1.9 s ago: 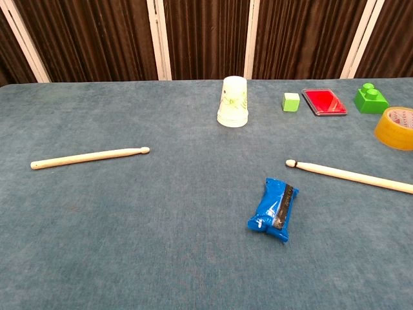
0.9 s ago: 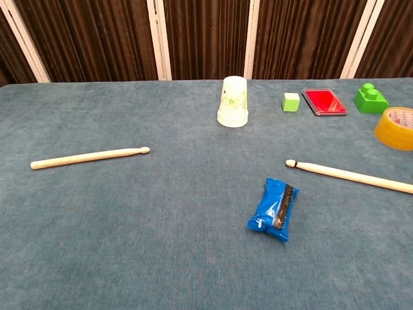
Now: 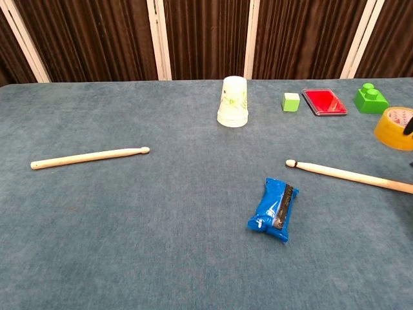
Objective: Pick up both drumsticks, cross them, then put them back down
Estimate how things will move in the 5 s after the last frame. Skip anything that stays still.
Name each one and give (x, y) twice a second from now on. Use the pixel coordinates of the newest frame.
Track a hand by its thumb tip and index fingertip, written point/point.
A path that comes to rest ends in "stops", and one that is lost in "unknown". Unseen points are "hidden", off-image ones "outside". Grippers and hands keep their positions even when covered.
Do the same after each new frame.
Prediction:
wooden drumstick with black ring: (353, 176) (353, 176) (353, 176) (353, 176) (353, 176) (353, 177) (352, 177) (353, 176) (348, 162) (345, 129) (367, 43)
right robot hand: (411, 164)/(405, 134) (383, 174)/(379, 150) (372, 183)/(370, 162) (367, 187)/(367, 170) (361, 186)/(361, 169) (363, 187)/(365, 172) (360, 186)/(363, 174) (359, 185)/(363, 174) (354, 171)/(358, 160) (355, 142)/(359, 130) (384, 67)/(390, 51)

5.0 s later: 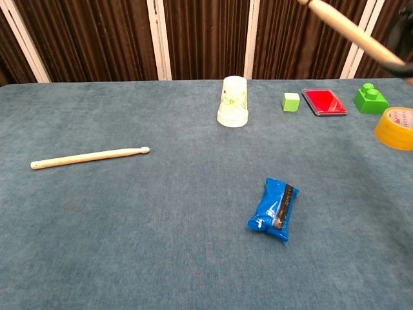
wooden drumstick with black ring: (367, 43) (378, 37) (401, 43) (411, 47) (412, 38) (412, 36) (412, 36) (412, 40) stops
left robot hand: outside outside (30, 128)/(35, 114) (46, 146)/(50, 133) (66, 156)/(69, 145) (75, 161)/(77, 151) (81, 164)/(83, 155) (84, 167)/(85, 157) (83, 170)/(83, 160) (79, 171)/(79, 160) (75, 171)/(76, 161)
right robot hand: (384, 67)/(390, 51) (394, 58)/(402, 43) outside outside outside outside outside outside outside outside outside

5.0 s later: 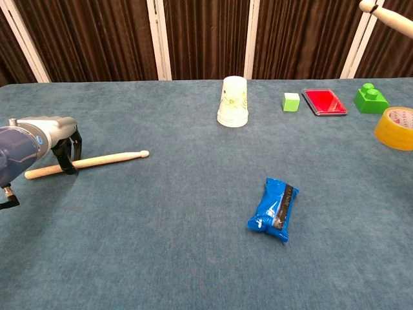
plain wooden drumstick: (87, 163) (88, 162) (84, 156) (85, 145) (92, 122) (107, 76) (134, 65) (157, 59) (178, 55) (197, 54) (209, 51)
wooden drumstick with black ring: (412, 41) (412, 40) (412, 39) (412, 34) (412, 19) (380, 11) (309, 8) (267, 19) (252, 33) (244, 37) (243, 40)
left robot hand: (75, 171)/(76, 161) (77, 170)/(78, 159) (74, 164)/(73, 154) (74, 153)/(73, 143) (80, 130)/(80, 119) (93, 93)/(88, 81) (118, 88)/(112, 77) (141, 86)/(135, 75) (161, 83)/(155, 72) (179, 84)/(173, 72) (192, 81)/(186, 69)
right robot hand: outside outside outside outside outside (380, 26)/(388, 12) (318, 26)/(325, 14) (279, 37)/(286, 25) (267, 52)/(273, 39) (260, 55)/(265, 42) (260, 57)/(264, 44)

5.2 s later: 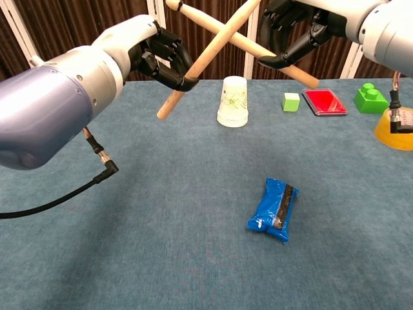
plain wooden drumstick: (214, 50) (211, 52) (209, 51) (208, 59) (126, 75) (57, 128) (71, 157) (78, 160) stops
wooden drumstick with black ring: (242, 43) (239, 38) (236, 45) (245, 39) (304, 41) (323, 80) (333, 88) (340, 91) (347, 112) (353, 142) (356, 164)
left robot hand: (197, 80)/(192, 68) (196, 83)/(189, 71) (196, 83)/(188, 71) (193, 88)/(187, 77) (106, 98)/(103, 84) (43, 138)/(42, 127) (58, 165)/(59, 154) (61, 159)/(70, 140) (30, 109)/(41, 79) outside outside
right robot hand: (260, 60)/(265, 46) (256, 54)/(260, 41) (252, 59)/(257, 45) (261, 54)/(267, 39) (317, 54)/(322, 41) (338, 92)/(341, 79) (347, 100)/(350, 87) (351, 101)/(354, 88) (353, 120)/(355, 107) (359, 149)/(360, 137) (366, 170)/(365, 158)

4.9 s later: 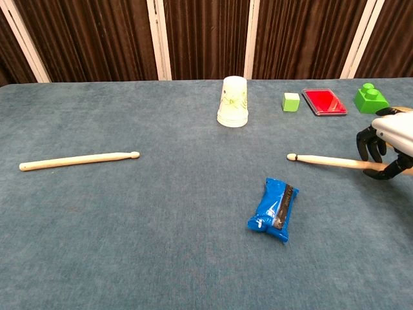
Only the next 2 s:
right robot hand: (365, 171)/(365, 160) (372, 165)/(362, 152) (377, 133)/(362, 92) outside outside

